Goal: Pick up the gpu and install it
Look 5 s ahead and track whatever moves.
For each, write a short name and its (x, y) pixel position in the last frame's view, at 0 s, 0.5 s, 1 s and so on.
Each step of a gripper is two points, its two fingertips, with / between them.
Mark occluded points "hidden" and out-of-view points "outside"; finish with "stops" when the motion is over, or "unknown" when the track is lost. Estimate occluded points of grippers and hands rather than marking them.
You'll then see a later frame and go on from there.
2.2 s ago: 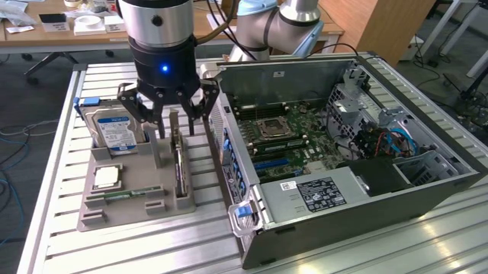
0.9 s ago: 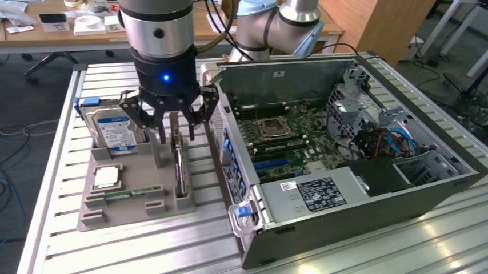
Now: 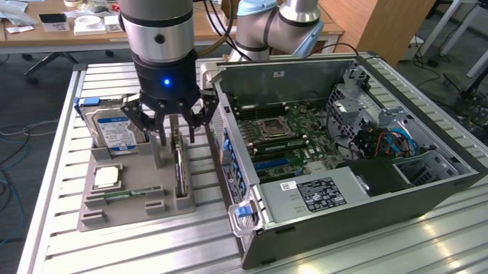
gripper: (191, 140)/(165, 142) (191, 143)/(166, 146) (191, 145)/(166, 147) (191, 145)/(166, 147) (190, 150)/(166, 153) (190, 151)/(166, 154) (190, 151)/(166, 154) (190, 152)/(166, 155) (190, 154)/(166, 157) stops

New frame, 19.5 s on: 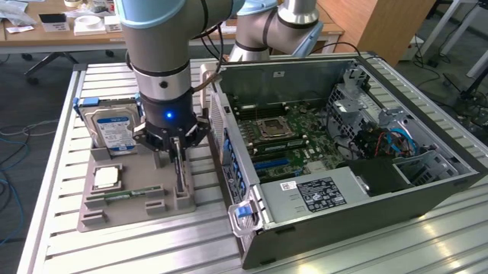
graphics card with metal bracket: (178, 158) (178, 154) (178, 152) (178, 151) (177, 150) (176, 146) (176, 140) (175, 133) (174, 127) (173, 122) (173, 117)
gripper: (182, 158)/(173, 159) (182, 155)/(173, 156) (181, 152)/(172, 153) (181, 152)/(172, 153) (181, 151)/(172, 152) (181, 146)/(171, 147) (180, 140)/(170, 141) (179, 133)/(169, 134) (178, 125)/(168, 126) (178, 119)/(167, 120) (177, 115)/(167, 116)

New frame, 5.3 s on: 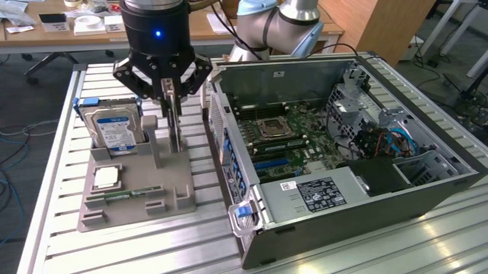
graphics card with metal bracket: (172, 113) (172, 111) (171, 108) (171, 105) (171, 104) (171, 103) (171, 103) (171, 102) (172, 102) (172, 101) (176, 100)
gripper: (177, 113)/(166, 114) (177, 110)/(166, 111) (176, 108)/(166, 109) (176, 105)/(165, 106) (176, 103)/(165, 104) (176, 103)/(165, 104) (176, 102)/(165, 103) (176, 102)/(165, 103) (176, 102)/(165, 103) (177, 101)/(166, 102) (181, 100)/(170, 101)

